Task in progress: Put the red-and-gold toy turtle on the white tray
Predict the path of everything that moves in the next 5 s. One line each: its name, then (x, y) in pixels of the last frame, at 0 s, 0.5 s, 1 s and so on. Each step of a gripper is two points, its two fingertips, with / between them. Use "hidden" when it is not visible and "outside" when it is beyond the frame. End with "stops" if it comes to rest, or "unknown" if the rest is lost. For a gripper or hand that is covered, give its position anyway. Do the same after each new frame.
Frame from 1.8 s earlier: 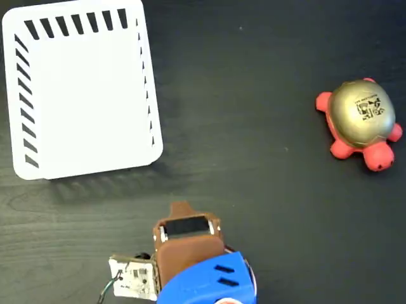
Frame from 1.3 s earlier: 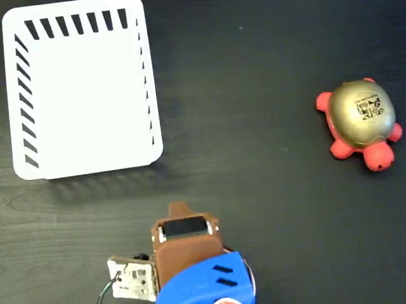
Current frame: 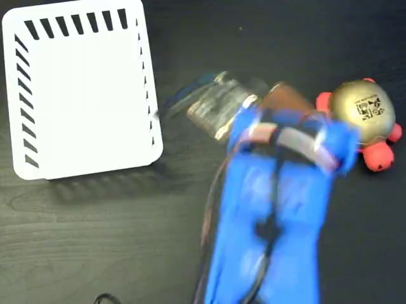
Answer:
robot gripper: (273, 127)/(280, 131) (335, 124)/(342, 130) (367, 120)/(374, 127) (363, 109)/(378, 127) (360, 100)/(382, 127) (353, 99)/(384, 130) (345, 99)/(383, 130) (341, 103)/(385, 130) (337, 106)/(387, 129) (334, 109)/(388, 129) (334, 110)/(386, 128)

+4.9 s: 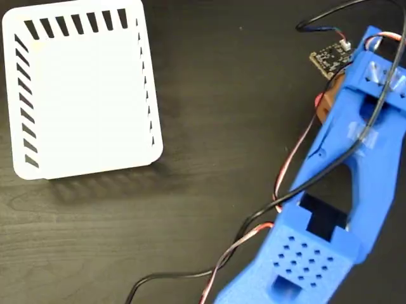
red-and-gold toy turtle: (360, 122) (360, 125) (368, 100) (268, 93) (145, 87) (68, 81) (90, 79) (99, 80) stops
robot gripper: (334, 110)/(387, 129) (335, 112)/(386, 127) (341, 85)/(395, 102) (236, 87)/(299, 85) (114, 94)/(172, 72) (40, 94)/(92, 61) (62, 91)/(111, 62) (70, 92)/(120, 63) (66, 93)/(122, 57) (63, 93)/(118, 56) (61, 93)/(113, 56)

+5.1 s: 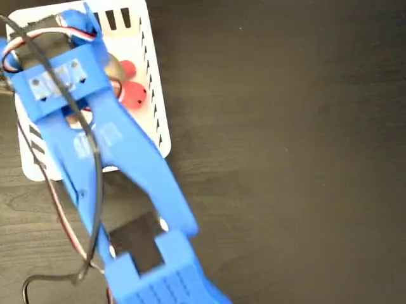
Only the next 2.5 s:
robot gripper: (60, 93)/(113, 56) (103, 114)/(138, 90) (145, 134)/(164, 124) (176, 156)/(183, 155) (183, 181)/(190, 181) (188, 201)/(196, 201)

